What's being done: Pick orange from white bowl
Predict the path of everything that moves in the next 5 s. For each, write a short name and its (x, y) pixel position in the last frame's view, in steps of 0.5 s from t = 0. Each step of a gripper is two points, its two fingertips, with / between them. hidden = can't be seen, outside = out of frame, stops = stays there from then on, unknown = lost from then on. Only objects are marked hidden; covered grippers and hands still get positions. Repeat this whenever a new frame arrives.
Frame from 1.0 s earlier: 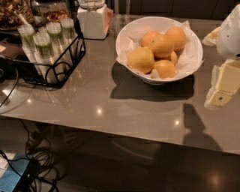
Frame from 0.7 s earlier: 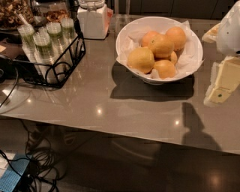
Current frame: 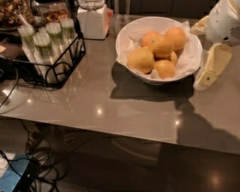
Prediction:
robot gripper: (198, 87)/(190, 32) (196, 84)/(188, 29) (187, 75)/(179, 23) (178, 66)/(170, 19) (174, 63)/(167, 21) (172, 62)/(166, 21) (172, 64)/(166, 22) (169, 66)/(164, 26) (162, 66)/(160, 30) (159, 66)/(158, 30) (158, 67)/(158, 32)

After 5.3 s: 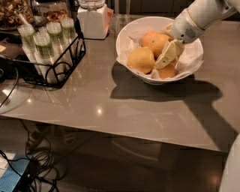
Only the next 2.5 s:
orange: (161, 46) (161, 46) (162, 44) (172, 43) (186, 46) (203, 50)
robot gripper: (157, 67)/(159, 34) (158, 60)/(159, 35) (160, 57)/(161, 34) (169, 56)/(171, 32) (182, 59)/(185, 35) (197, 65)/(201, 39)

